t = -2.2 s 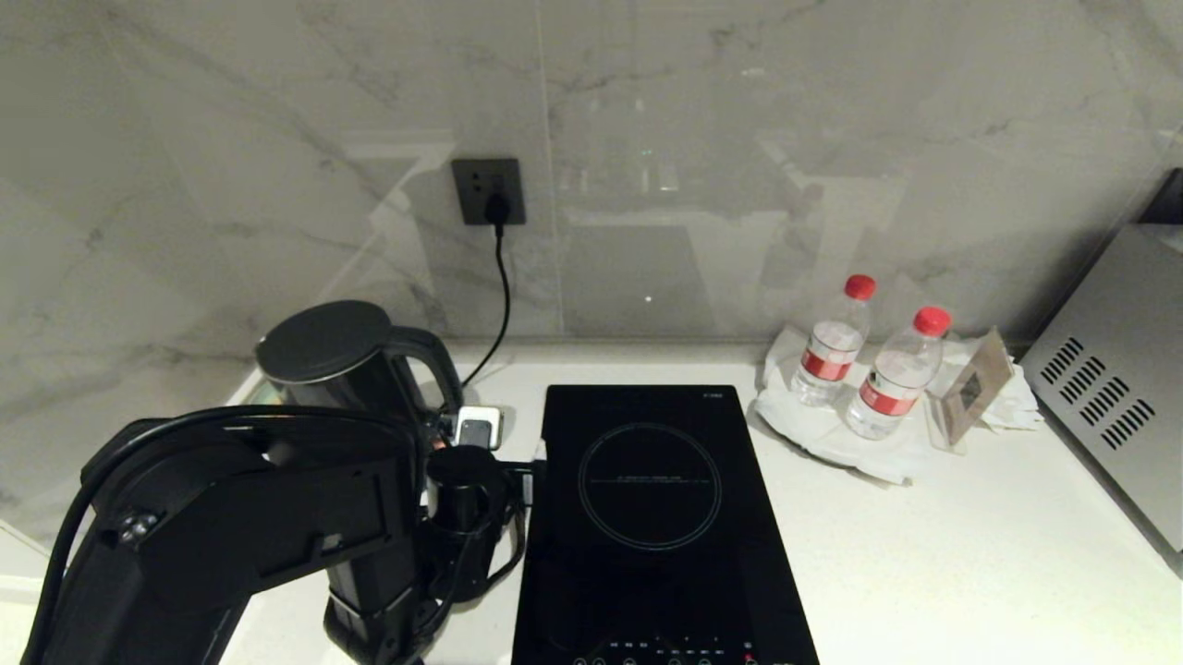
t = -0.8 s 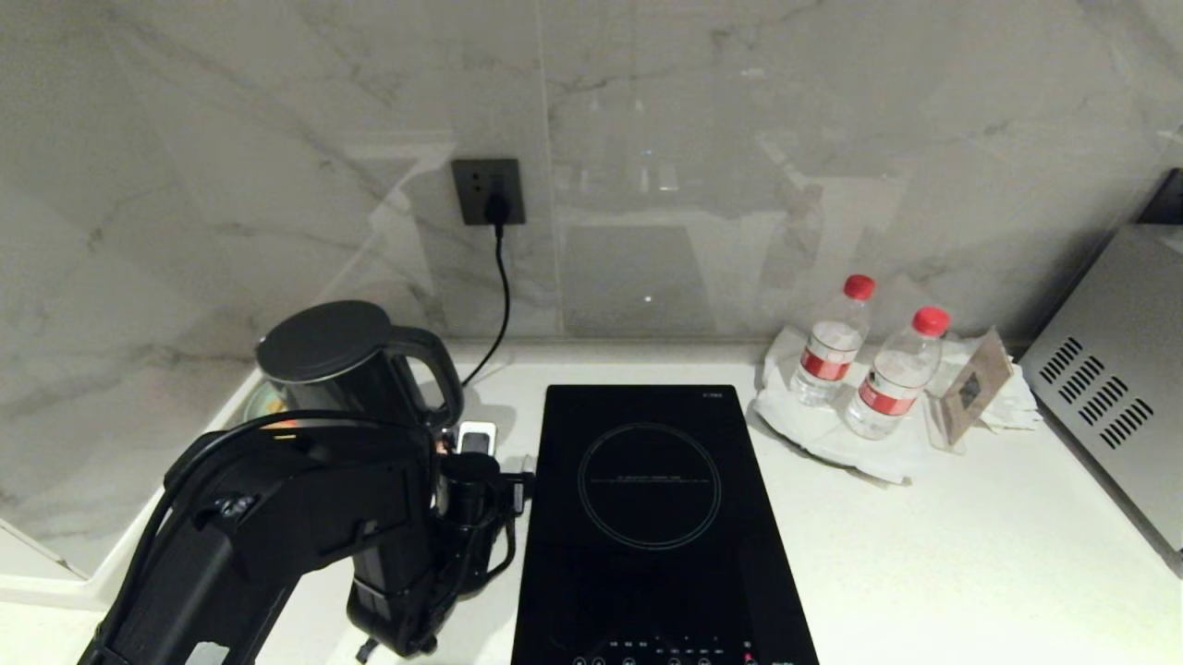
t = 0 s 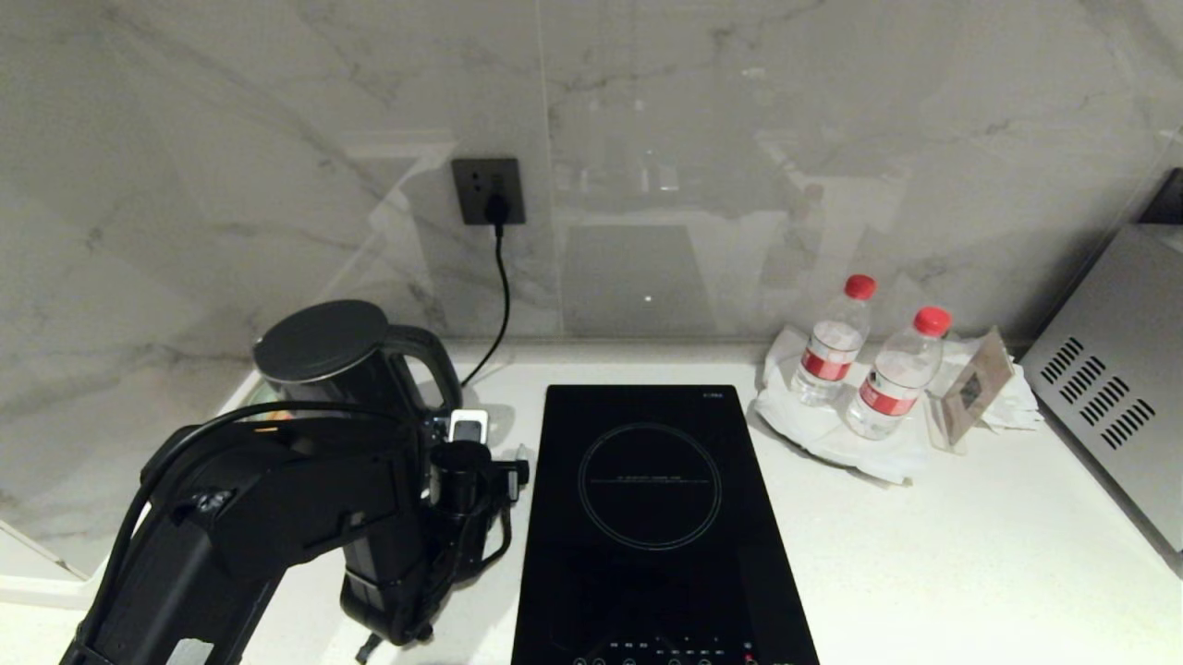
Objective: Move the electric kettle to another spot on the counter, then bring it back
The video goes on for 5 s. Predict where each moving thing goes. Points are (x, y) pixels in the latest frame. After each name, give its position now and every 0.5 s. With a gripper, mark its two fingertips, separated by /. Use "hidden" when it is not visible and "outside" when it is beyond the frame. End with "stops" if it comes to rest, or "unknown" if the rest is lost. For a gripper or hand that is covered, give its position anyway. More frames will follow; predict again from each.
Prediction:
black electric kettle: (362, 401) (362, 401) (362, 401) (362, 401) (371, 409) (384, 423) (394, 434) stops
robot's left gripper: (450, 441)/(522, 438) (448, 451)/(521, 450) (440, 485)/(517, 489) (449, 503)/(532, 520) (430, 510)/(520, 532) (430, 494)/(521, 510) (447, 511)/(531, 542) (478, 439)/(562, 445) (466, 422)/(544, 420) (456, 410)/(530, 406) (452, 394)/(525, 388)

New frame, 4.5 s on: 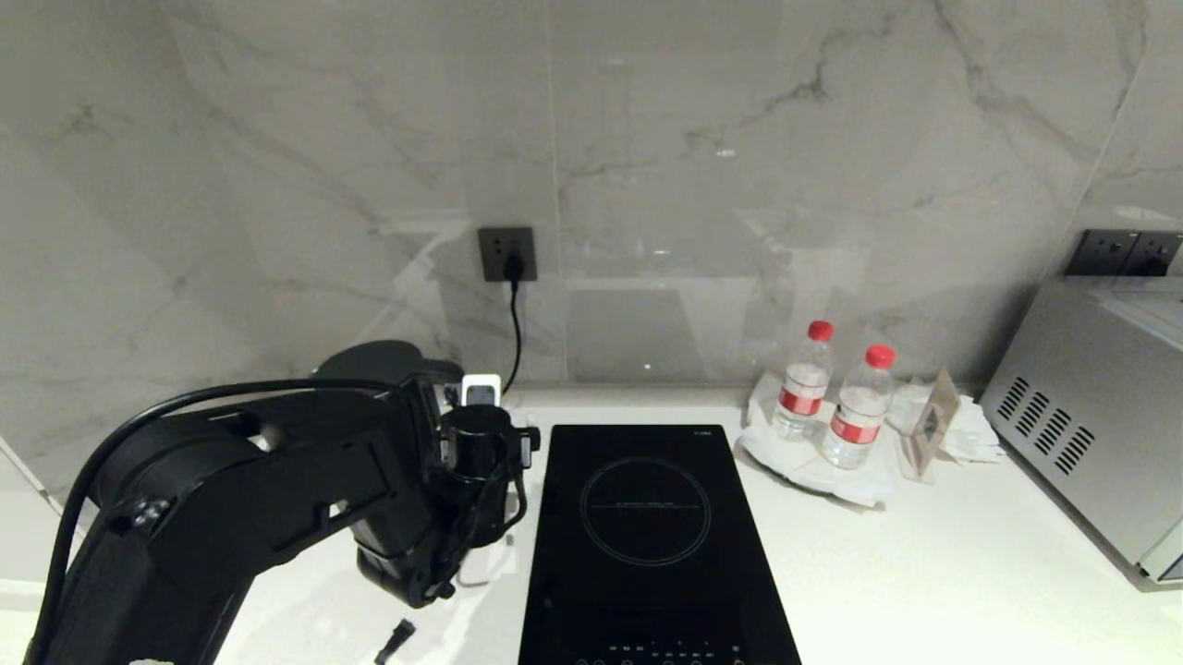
robot's left gripper: (457, 411)/(531, 407) (451, 395)/(524, 389) (451, 382)/(523, 376) (442, 376)/(513, 368) (440, 377)/(512, 371) (439, 380)/(510, 374) (439, 380)/(511, 373) (438, 381)/(510, 375) (439, 383)/(510, 376) (455, 384)/(498, 380) (467, 383)/(484, 381)

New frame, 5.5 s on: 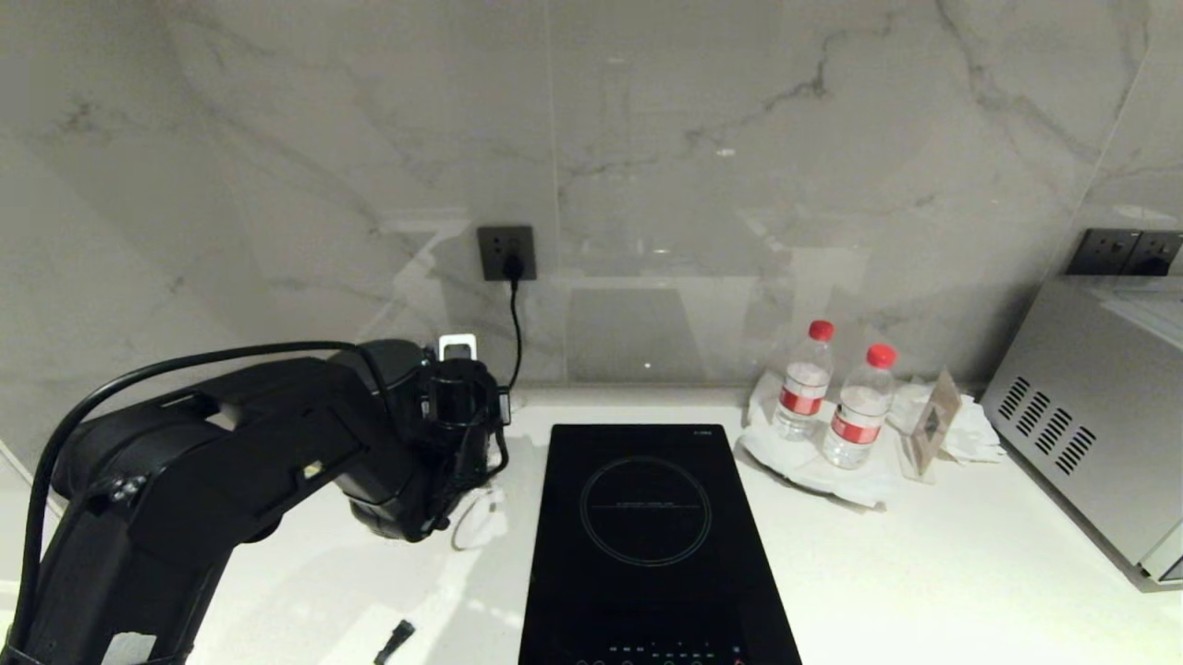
black electric kettle: (396, 430) (387, 410) (366, 422) (309, 456) (256, 509) (219, 576) (250, 598) (270, 598) (271, 597) (265, 597) (260, 596)
robot's left gripper: (465, 373)/(481, 371) (457, 341)/(474, 340) (456, 353)/(476, 352) (409, 381)/(432, 380) (347, 408)/(374, 408) (316, 480)/(344, 476) (368, 509)/(394, 505) stops

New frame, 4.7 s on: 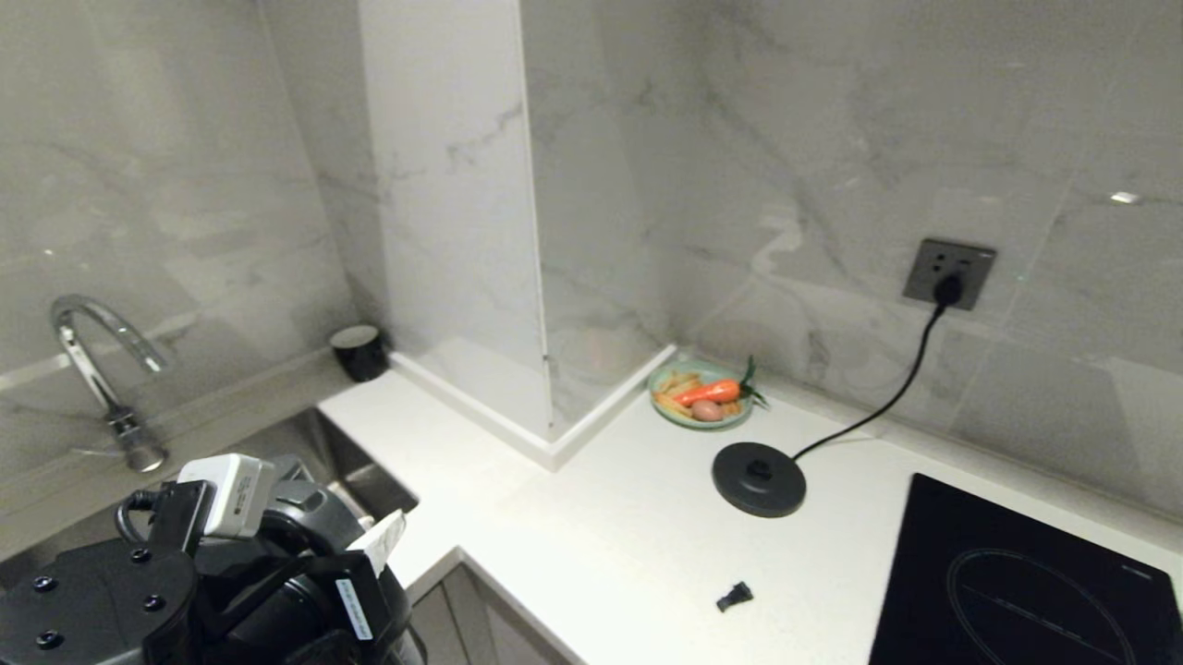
black electric kettle: (263, 597) (258, 595) (249, 583) (204, 543) (192, 521) (204, 512) (202, 508) (189, 509) (181, 512) stops
robot's left gripper: (370, 503)/(397, 499) (364, 502)/(391, 497) (357, 495)/(384, 490) (256, 430)/(284, 421) (273, 389)/(296, 382) (274, 398)/(296, 392) (270, 414)/(292, 409) (266, 437)/(287, 432) (267, 450)/(287, 445) (245, 457)/(307, 442) (239, 455)/(318, 437)

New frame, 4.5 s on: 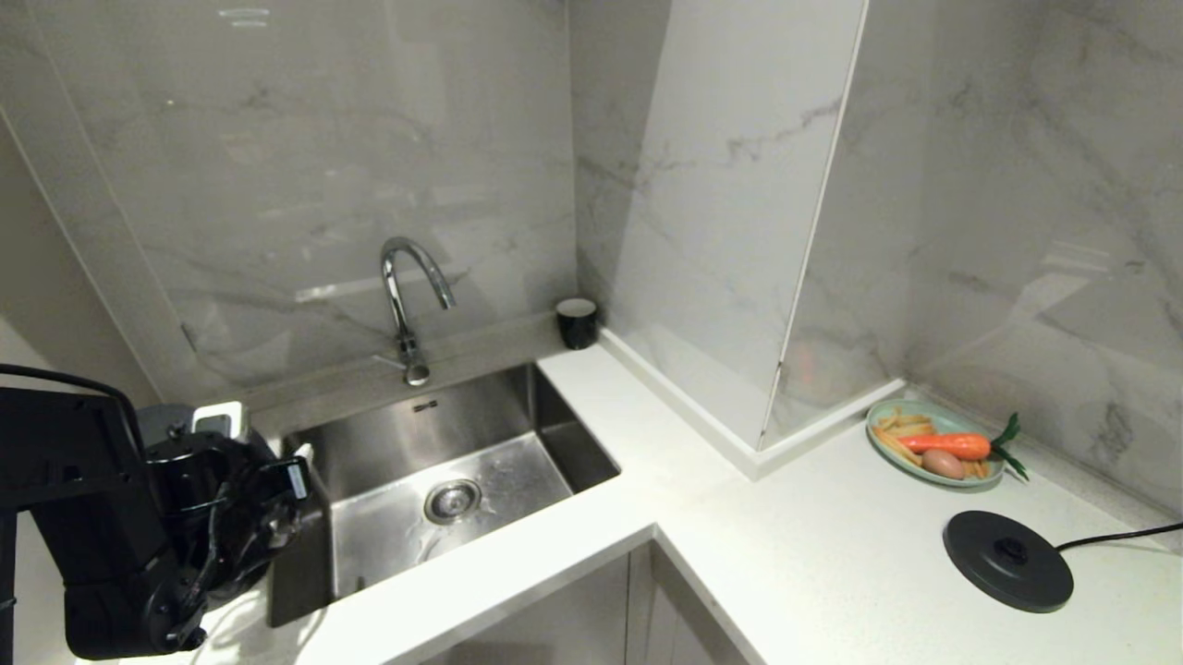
robot's left gripper: (246, 457)/(306, 443) (240, 455)/(318, 438) (231, 481)/(317, 460) (218, 491)/(310, 468) (207, 516)/(304, 489) (222, 510)/(325, 487) (238, 467)/(339, 457) (231, 455)/(238, 455) (52, 441)/(58, 441) outside outside

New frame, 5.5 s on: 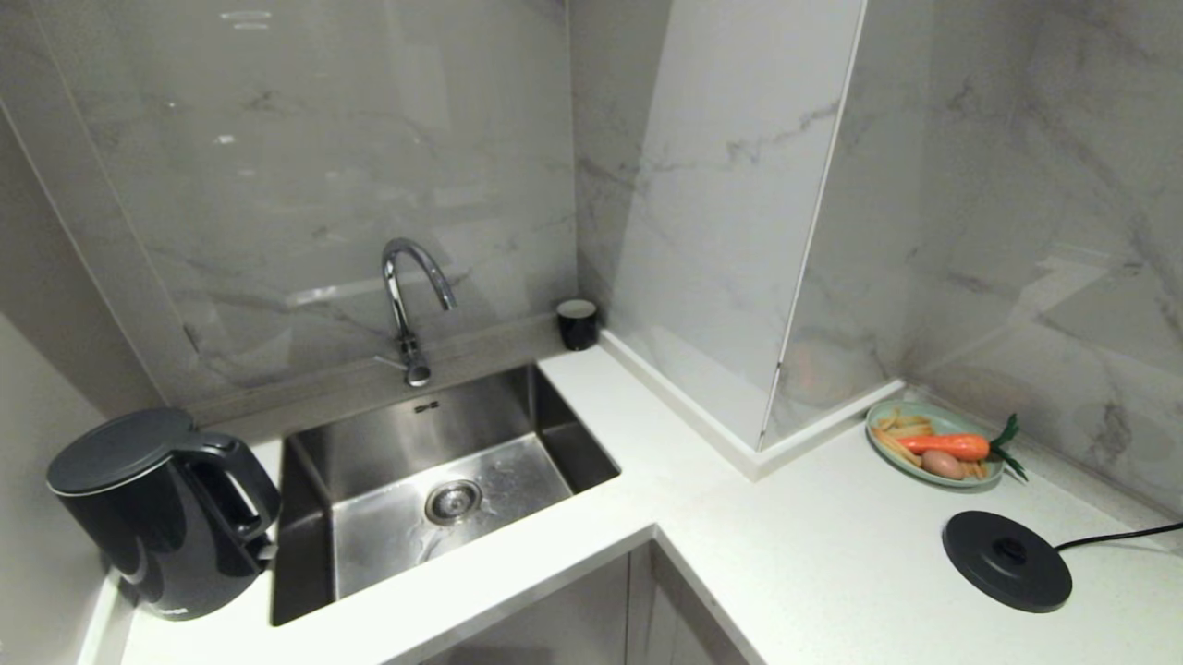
black electric kettle: (168, 514) (168, 514) (168, 514) (92, 563) (15, 613) hidden hidden hidden hidden hidden hidden

